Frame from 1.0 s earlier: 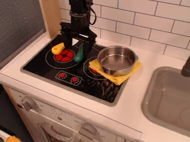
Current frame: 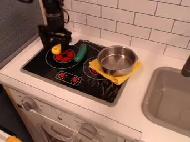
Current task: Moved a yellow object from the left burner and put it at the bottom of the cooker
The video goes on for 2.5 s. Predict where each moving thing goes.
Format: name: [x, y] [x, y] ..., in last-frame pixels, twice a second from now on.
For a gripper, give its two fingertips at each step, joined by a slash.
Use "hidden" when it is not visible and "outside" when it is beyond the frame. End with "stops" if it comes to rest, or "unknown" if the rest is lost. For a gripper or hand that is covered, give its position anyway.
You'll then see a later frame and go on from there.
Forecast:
yellow-handled brush: [65, 45] [62, 45] [51, 46] [52, 61] [70, 74] [80, 75]
black robot gripper: [47, 50]/[64, 52] [50, 48]/[63, 51] [42, 50]/[51, 52] [41, 67]/[52, 69] [59, 81]/[70, 84] [68, 83]/[79, 86]

